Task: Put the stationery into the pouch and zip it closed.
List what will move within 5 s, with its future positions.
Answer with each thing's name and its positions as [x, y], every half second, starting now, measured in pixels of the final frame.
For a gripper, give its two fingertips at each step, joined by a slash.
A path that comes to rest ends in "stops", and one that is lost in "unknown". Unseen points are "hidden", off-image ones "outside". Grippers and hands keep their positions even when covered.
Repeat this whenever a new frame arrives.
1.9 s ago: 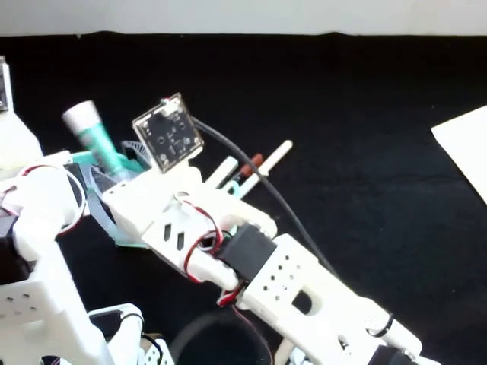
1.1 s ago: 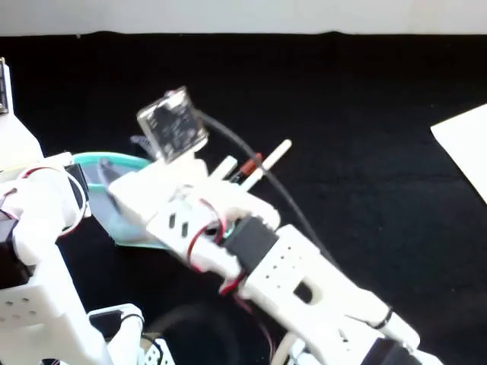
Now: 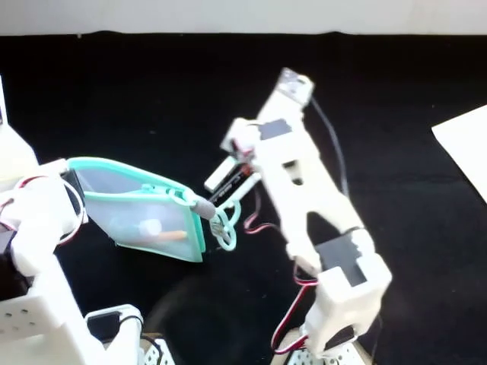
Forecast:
white eraser: [221, 173] [220, 173] [215, 168] [217, 159] [216, 124] [177, 71] [132, 71] [88, 84] [81, 109] [78, 131] [87, 138]
red-capped marker: [231, 184] [229, 182] [224, 175] [225, 167] [223, 133] [191, 77] [150, 76] [109, 88] [100, 113] [94, 134] [101, 141]
right gripper: [224, 167]/[247, 180] [212, 175]/[236, 187] [209, 170]/[229, 177] [210, 160]/[229, 166] [207, 126]/[229, 130] [166, 76]/[198, 70] [121, 77]/[156, 66] [78, 90]/[113, 76] [69, 116]/[102, 100] [65, 138]/[96, 120] [75, 145]/[104, 127]

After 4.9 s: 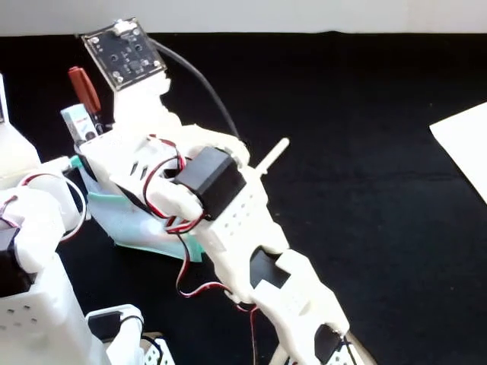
mint green mesh pouch: [141, 208] [141, 208] [141, 207] [141, 204] stops
white eraser: [88, 138] [85, 140] [88, 129] [109, 167] [105, 159] [106, 159] [107, 167] [108, 173] [106, 173] hidden [142, 223]
red-capped marker: [101, 140] [98, 143] [104, 128] [103, 157] [100, 152] [102, 157] [104, 166] [105, 173] [106, 180] [112, 205] [114, 204]
orange pen: [154, 238] [154, 238] [154, 238] hidden hidden [156, 227] [157, 229] stops
right gripper: [75, 144]/[104, 126] [73, 146]/[102, 128] [76, 135]/[108, 116] [123, 198]/[156, 170] [127, 206]/[154, 189] [173, 209]/[198, 202] [172, 155]/[209, 147] [159, 123]/[199, 112] [108, 163]/[125, 154] [134, 154]/[153, 150] [263, 128]/[284, 129]

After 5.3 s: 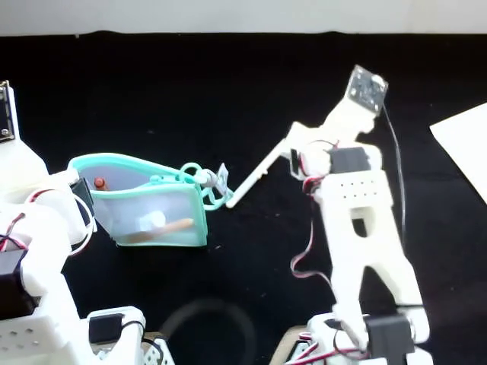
pale pink pen: [258, 173] [258, 173] [258, 173] [258, 173] [258, 173] [265, 175] [257, 124] [217, 74] [169, 51] [124, 81] [94, 100]
right gripper: [279, 155]/[300, 162] [250, 169]/[272, 181] [248, 173]/[271, 185] [245, 169]/[270, 180] [246, 163]/[272, 173] [258, 165]/[276, 171] [252, 113]/[266, 116] [208, 60]/[226, 60] [154, 33]/[179, 30] [104, 69]/[130, 60] [74, 90]/[98, 79]

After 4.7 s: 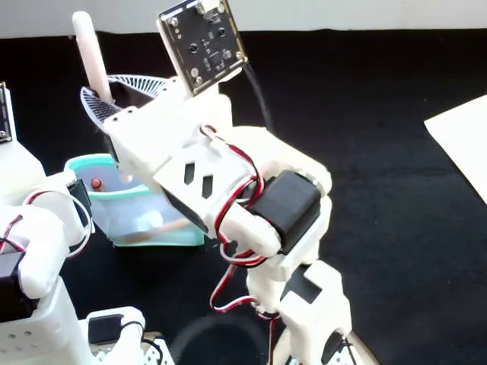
pale pink pen: [103, 97] [88, 101] [87, 109] [92, 126] [114, 164] [148, 212] stops
right gripper: [83, 88]/[108, 77] [68, 92]/[91, 81] [67, 100]/[89, 90] [70, 115]/[93, 102] [78, 127]/[107, 111] [119, 105]/[147, 92] [234, 76]/[260, 71] [273, 141]/[296, 136] [256, 205]/[275, 197] [231, 224]/[247, 211] [224, 217]/[244, 202]

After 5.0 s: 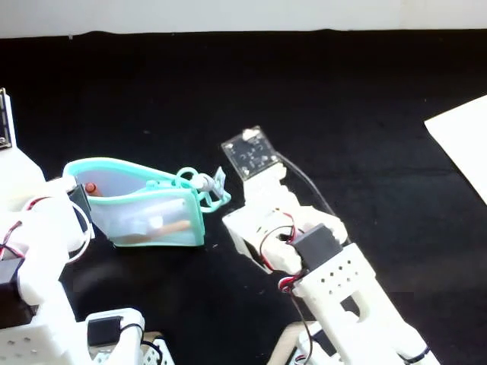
mint green mesh pouch: [139, 203] [139, 203] [139, 203] [139, 203] [139, 203] [139, 203] [139, 203] [139, 203] [139, 200] [151, 197] [165, 195]
green glue stick: [139, 227] [139, 227] [139, 227] [139, 227] [139, 227] [139, 227] [139, 227] [139, 227] [139, 225] [148, 224] [159, 223]
white eraser: [135, 227] [135, 227] [135, 227] [135, 227] [135, 227] [135, 227] [135, 227] [135, 227] [135, 225] [144, 224] [155, 223]
red-capped marker: [110, 207] [110, 207] [110, 207] [110, 207] [110, 207] [110, 207] [110, 207] [110, 207] [110, 206] [121, 204] [134, 203]
pale pink pen: [147, 214] [147, 214] [147, 214] [147, 214] [147, 214] [147, 214] [147, 214] [147, 214] [148, 213] [159, 210] [172, 208]
orange pen: [156, 233] [156, 233] [156, 233] [156, 233] [156, 233] [156, 233] [156, 233] [156, 233] [156, 231] [166, 229] [178, 227]
left gripper: [90, 195]/[94, 191] [90, 195]/[94, 191] [90, 195]/[94, 191] [90, 195]/[94, 191] [90, 195]/[94, 191] [90, 195]/[94, 191] [90, 195]/[94, 191] [90, 195]/[94, 191] [90, 195]/[94, 190] [103, 193]/[105, 188] [118, 191]/[119, 185]
right gripper: [224, 217]/[244, 202] [214, 208]/[237, 195] [208, 205]/[229, 191] [208, 197]/[220, 190] [217, 184]/[225, 180] [216, 171]/[230, 158] [208, 161]/[231, 133] [190, 166]/[216, 134] [211, 139]/[225, 119] [233, 115]/[245, 98] [253, 94]/[265, 76]

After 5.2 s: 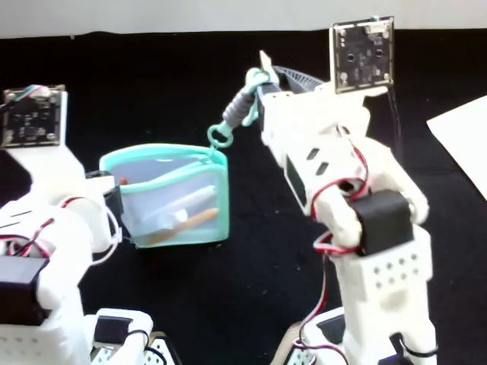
mint green mesh pouch: [170, 194] [200, 199] [203, 200] [202, 198] [200, 197] [205, 205] [213, 216] [221, 227] [216, 237] [211, 247] [206, 257]
green glue stick: [163, 222] [190, 225] [193, 226] hidden [194, 224] [202, 228] [216, 236] [229, 244] hidden hidden hidden
white eraser: [160, 223] [187, 225] [190, 226] hidden hidden hidden hidden hidden hidden hidden hidden
red-capped marker: [140, 202] hidden hidden [174, 205] hidden hidden hidden [202, 221] [207, 225] [211, 230] [215, 235]
pale pink pen: [177, 207] [206, 211] [210, 211] [209, 209] [208, 208] [214, 215] [222, 227] [231, 239] hidden hidden hidden
orange pen: [183, 227] [208, 230] [210, 230] [210, 228] [209, 227] [216, 235] [228, 247] [240, 259] hidden hidden hidden
left gripper: [125, 190]/[125, 183] [172, 185]/[154, 177] [181, 176]/[144, 173] [196, 196]/[161, 191] [196, 225]/[166, 215] [183, 233]/[151, 222] [170, 230]/[139, 223] [157, 227]/[127, 223] [151, 227]/[119, 224] [145, 226]/[112, 225] [139, 226]/[104, 227]
right gripper: [260, 85]/[273, 68] [274, 103]/[287, 86] [278, 111]/[291, 95] [279, 110]/[291, 94] [279, 109]/[291, 92] [271, 118]/[283, 100] [259, 132]/[270, 113] [247, 147]/[257, 126] [232, 158]/[242, 139] [217, 169]/[227, 152] [202, 180]/[212, 165]

